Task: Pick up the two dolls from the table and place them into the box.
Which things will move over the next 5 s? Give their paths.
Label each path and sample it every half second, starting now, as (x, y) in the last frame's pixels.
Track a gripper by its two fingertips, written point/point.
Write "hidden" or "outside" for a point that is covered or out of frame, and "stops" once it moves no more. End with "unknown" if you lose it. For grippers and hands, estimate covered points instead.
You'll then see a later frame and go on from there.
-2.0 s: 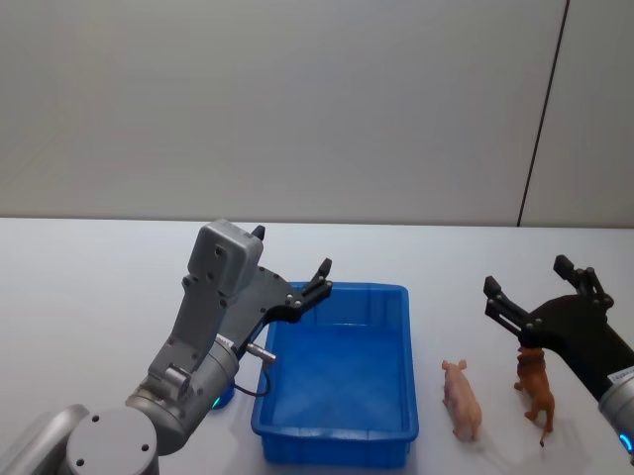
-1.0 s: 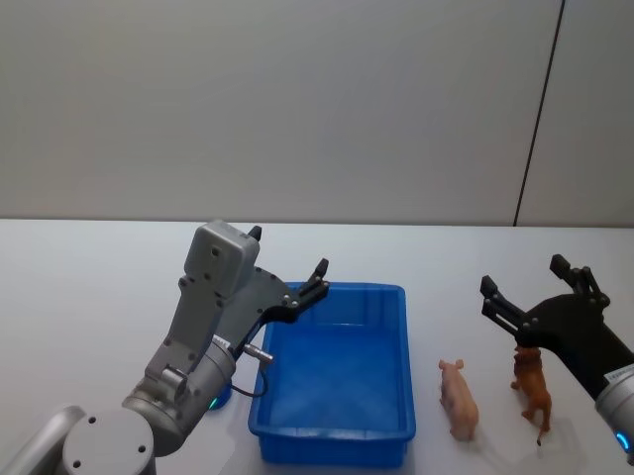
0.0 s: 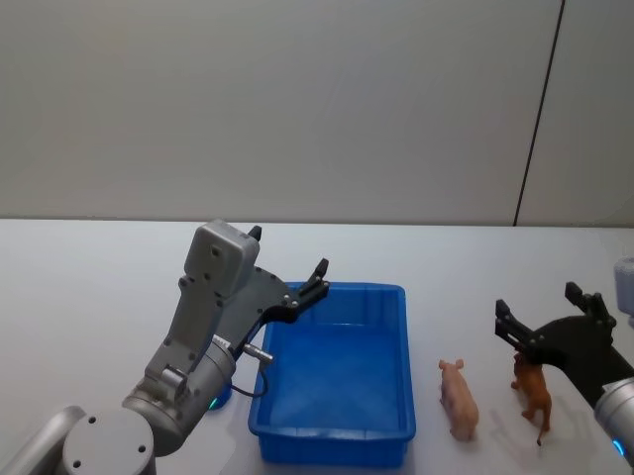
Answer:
brown toy lion: (532, 384) (532, 384) (532, 384) (532, 384) (534, 373) (525, 334) (478, 301) (400, 293) (337, 374) (314, 412) (314, 412)
robot's right gripper: (499, 311)/(563, 292) (510, 338)/(572, 321) (510, 370)/(570, 353) (514, 400)/(557, 390) (524, 398)/(542, 393) (514, 360)/(532, 355) (470, 329)/(487, 321) (397, 323)/(412, 312) (334, 328)/(363, 304) (333, 329)/(383, 292) (386, 329)/(441, 299)

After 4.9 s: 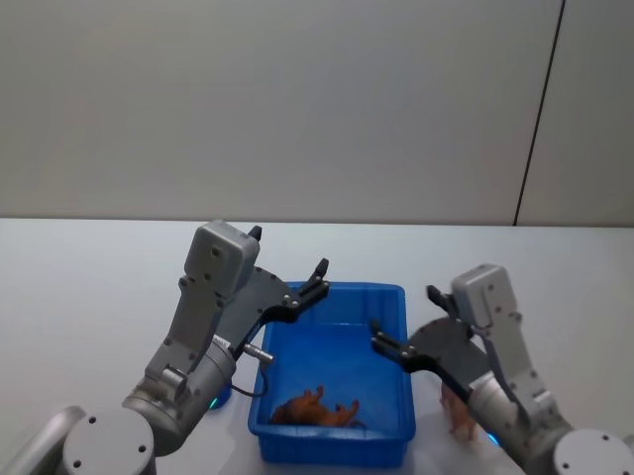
pink toy pig: (461, 400) (461, 400) (461, 400) (461, 400) (459, 378) (457, 356) (455, 334) (406, 301) (320, 373) stops
robot's right gripper: (373, 327)/(427, 295) (421, 352)/(479, 325) (433, 386)/(491, 360) (433, 411)/(487, 388) (437, 408)/(468, 395) (446, 393)/(468, 385) (441, 346)/(464, 338) (392, 315)/(414, 305) (350, 315)/(390, 296) (373, 309)/(430, 287) (433, 304)/(494, 288)

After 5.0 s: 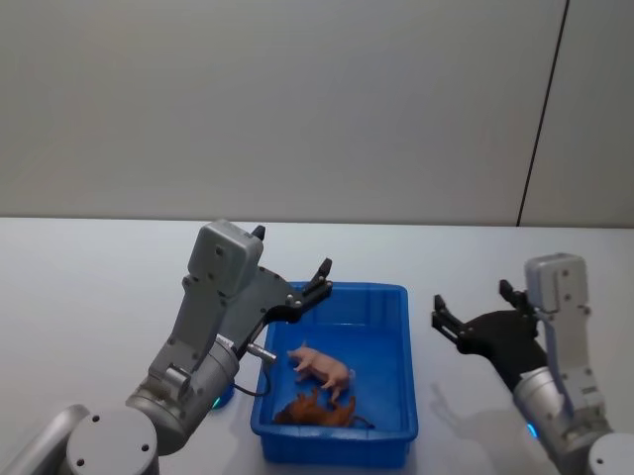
round blue toy: (213, 386) (213, 386) (213, 386) (213, 386) (213, 386) (213, 386) (213, 386) (214, 385) (215, 382) (217, 379) (222, 337)
robot's left gripper: (256, 229)/(320, 260) (249, 234)/(313, 264) (220, 260)/(282, 284) (200, 298)/(258, 317) (192, 328)/(248, 344) (187, 340)/(242, 354) (183, 349)/(237, 364) (192, 359)/(233, 373) (203, 366)/(220, 372) (207, 361)/(219, 365) (219, 320)/(227, 324)
robot's right gripper: (433, 304)/(494, 288) (458, 303)/(520, 289) (465, 304)/(528, 290) stops

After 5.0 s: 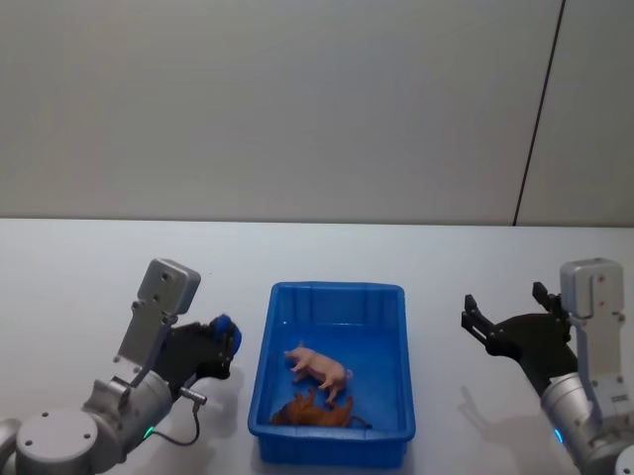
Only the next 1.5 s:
round blue toy: (222, 337) (257, 291) (293, 338) (329, 385)
robot's left gripper: (219, 320)/(227, 324) (254, 276)/(259, 278) (302, 255)/(311, 262) (339, 244)/(368, 273)

